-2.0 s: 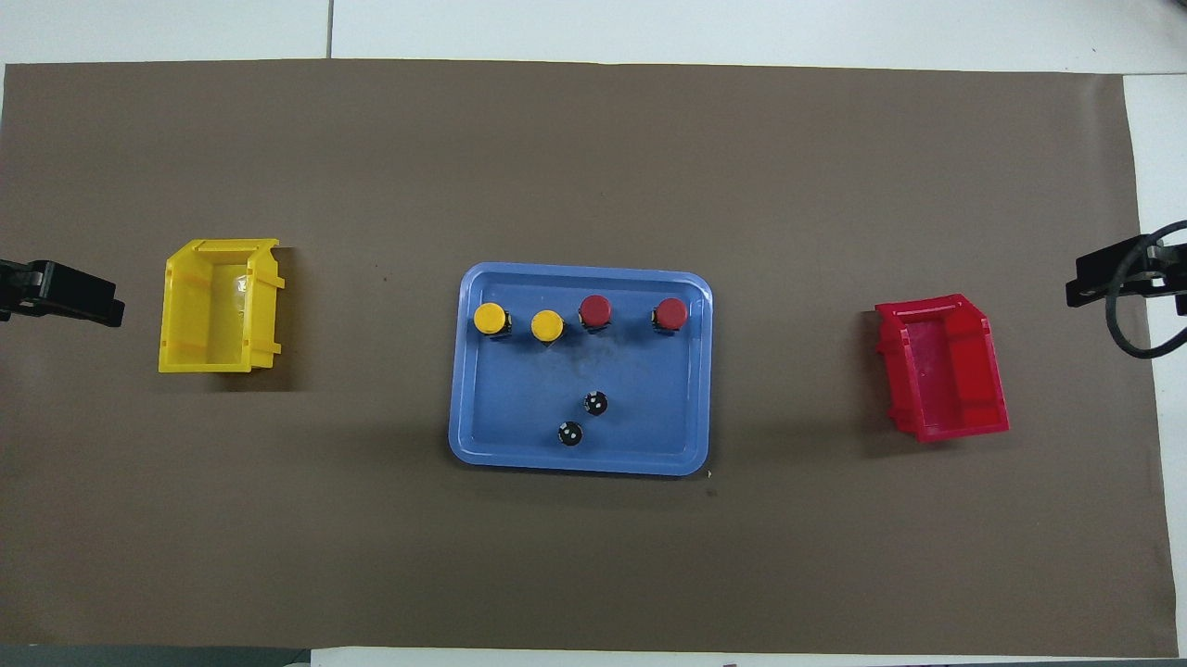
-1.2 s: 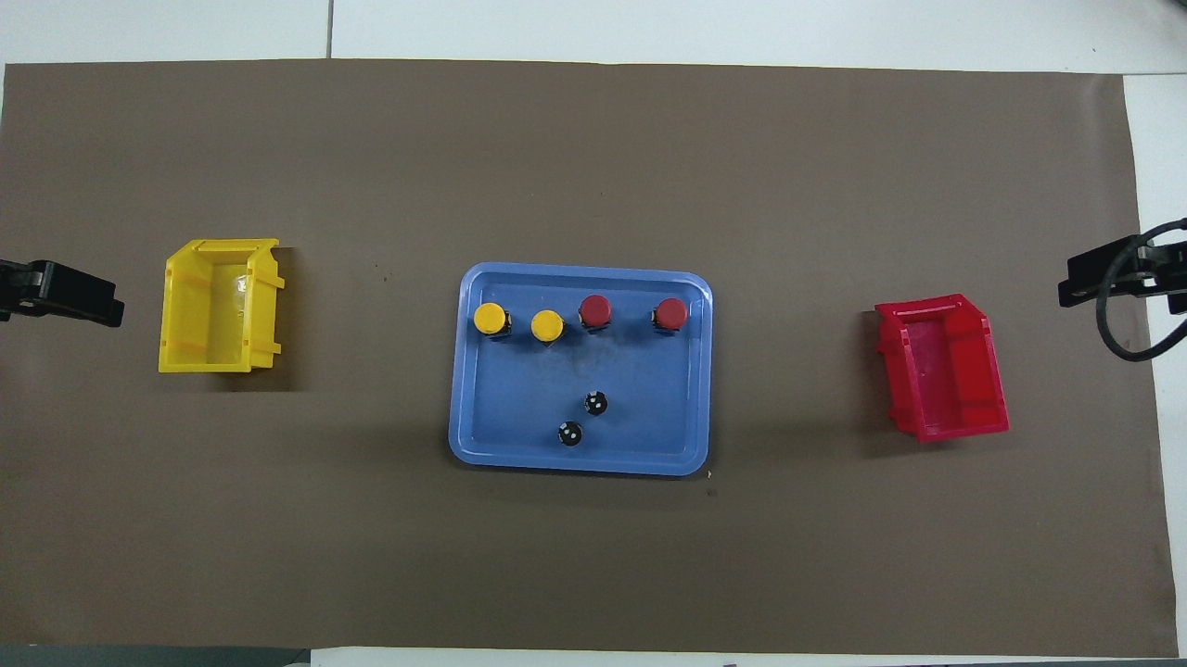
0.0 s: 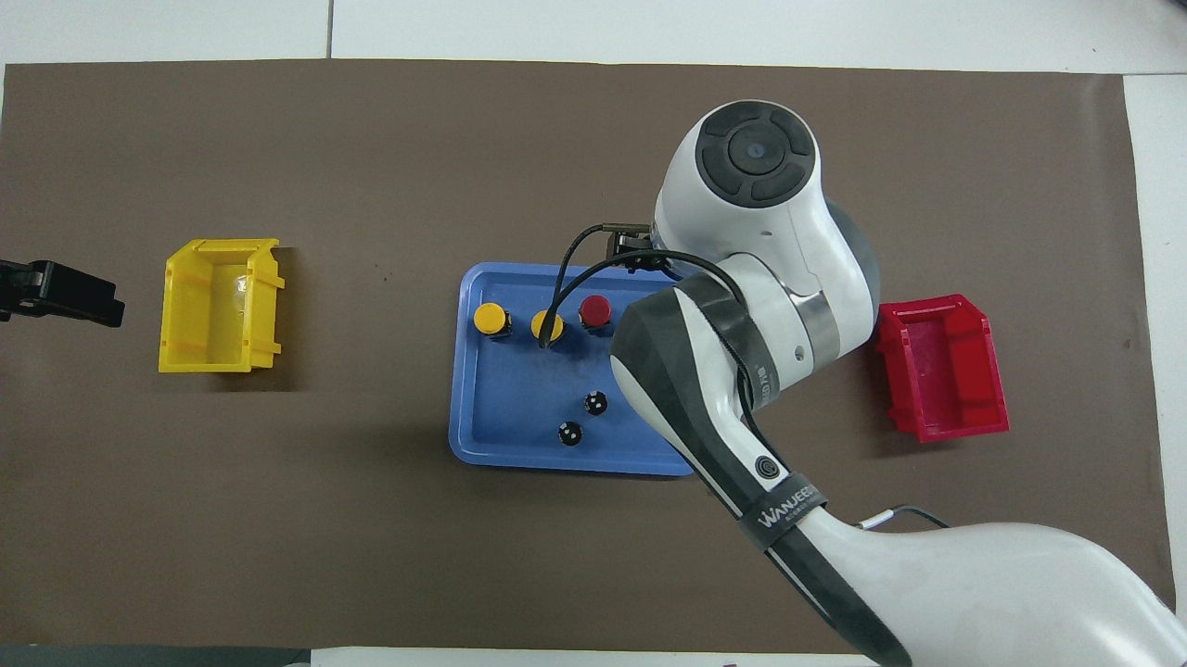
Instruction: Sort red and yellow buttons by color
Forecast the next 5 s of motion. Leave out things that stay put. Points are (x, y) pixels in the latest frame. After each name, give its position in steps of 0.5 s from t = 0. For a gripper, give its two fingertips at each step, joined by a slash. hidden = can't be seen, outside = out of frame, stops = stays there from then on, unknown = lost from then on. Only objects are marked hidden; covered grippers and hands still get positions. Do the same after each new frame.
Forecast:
red button: hidden (670, 315) hidden hidden hidden hidden (960, 341) (959, 371) (952, 392) stops
yellow button: (492, 321) (492, 321) (492, 321) (492, 321) (492, 321) (492, 321) (492, 321) (492, 321) (435, 316) (230, 294) (168, 306)
robot's left gripper: (110, 312)/(4, 308) (110, 313)/(4, 308) (112, 313)/(6, 308) (112, 313)/(7, 309) (290, 295)/(199, 311) (495, 297)/(445, 319) (506, 304)/(460, 325) (502, 315)/(471, 329) (478, 304)/(450, 319) (236, 284)/(199, 295) (155, 299)/(121, 306)
robot's right gripper: (711, 273)/(635, 265) (706, 299)/(637, 292) (695, 319)/(644, 315) (686, 318)/(657, 316) (714, 294)/(682, 291) (946, 310)/(910, 313) (1004, 354)/(972, 360) (987, 380)/(956, 386) (963, 396)/(934, 401) (965, 394)/(929, 402) (1007, 352)/(963, 363)

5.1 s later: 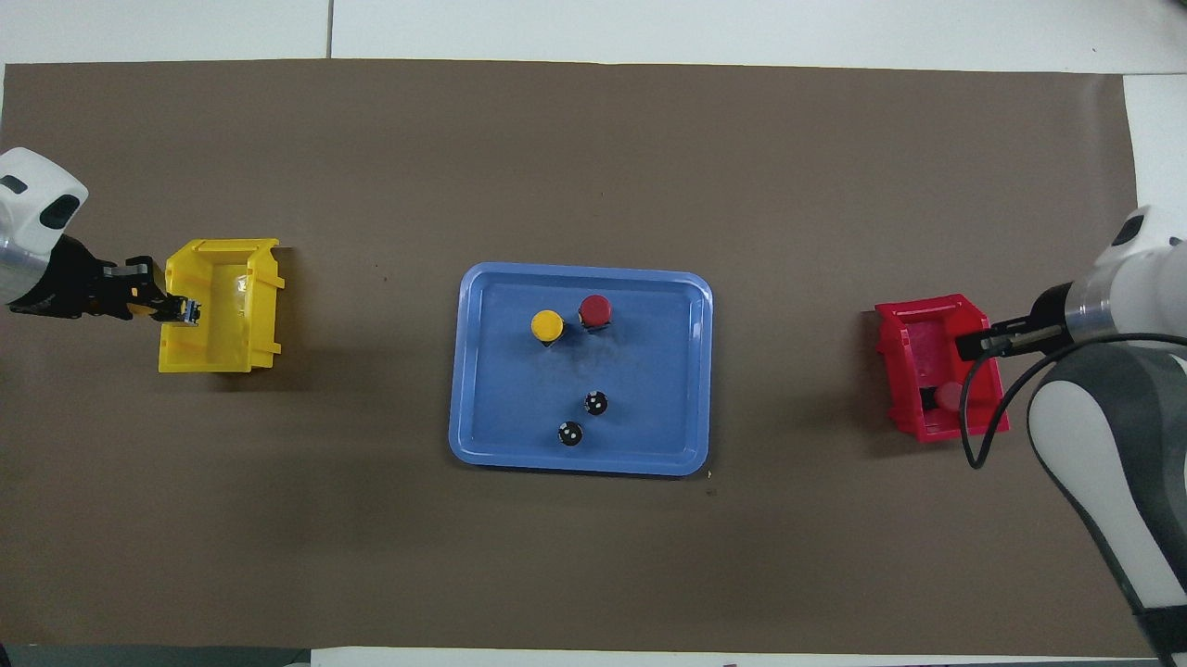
red button: (595, 311) (595, 311) hidden hidden hidden hidden (779, 250) (938, 299) (957, 324) (945, 342) (937, 348)
yellow button: (161, 308) (198, 326) (207, 334) (211, 335) (211, 335) (211, 335) (211, 335) hidden hidden (211, 335) (211, 335)
robot's left gripper: (159, 300)/(125, 308) (198, 319)/(166, 326) (214, 332)/(184, 338) (222, 330)/(180, 339) (187, 305)/(107, 319) (104, 313)/(4, 310) (170, 293)/(74, 291) (464, 292)/(385, 297) (583, 318)/(513, 321) (579, 318)/(515, 324) (564, 321)/(536, 327)
robot's right gripper: (1009, 337)/(961, 348) (759, 261)/(706, 259) (632, 280)/(584, 277) (624, 307)/(578, 305) (619, 314)/(574, 313) (616, 303)/(586, 302) (790, 247)/(755, 247) (983, 300)/(948, 304) (983, 328)/(952, 334) (968, 338)/(937, 343) (954, 347)/(925, 353)

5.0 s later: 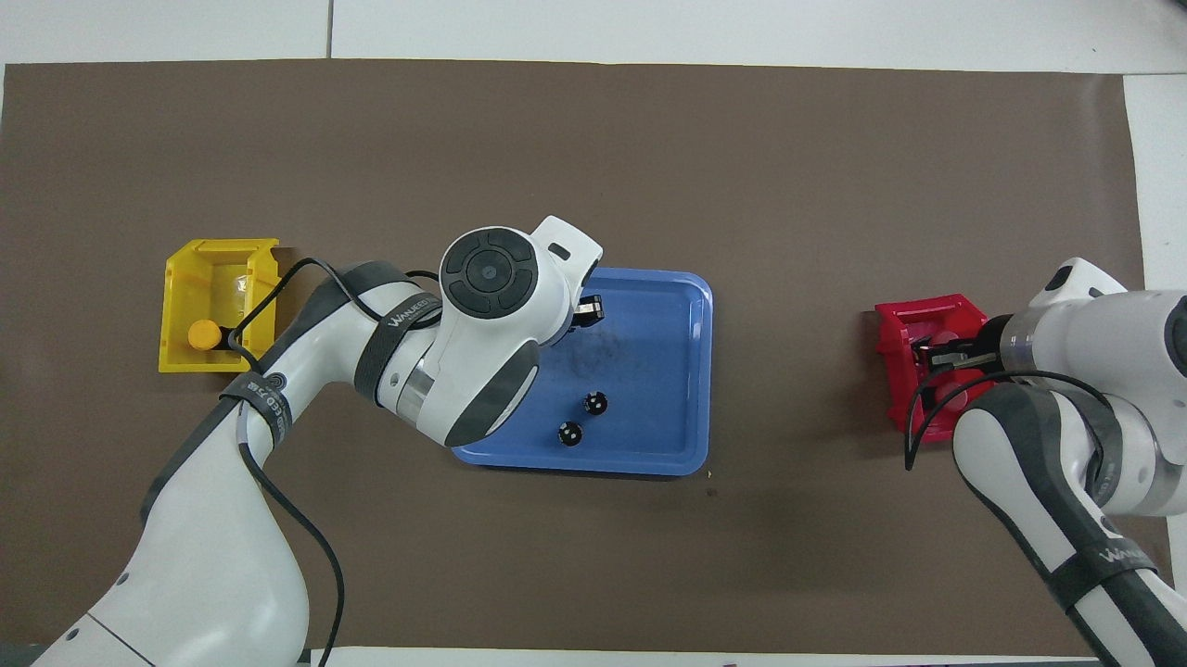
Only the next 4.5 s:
yellow button: hidden (421, 290) (262, 274) (203, 278) (217, 286) stops
robot's left gripper: (564, 321)/(536, 327) (434, 277)/(400, 287) (196, 262)/(161, 268) (210, 266)/(178, 272) (226, 275)/(197, 281) (234, 277)/(202, 284) (230, 272)/(188, 282) (226, 264)/(157, 276) (199, 252)/(116, 255) (193, 287)/(93, 281)
robot's right gripper: (954, 347)/(925, 353) (962, 346)/(918, 355) (1042, 300)/(967, 313) (1161, 307)/(1060, 304) outside/(1114, 302) outside/(1100, 302) stops

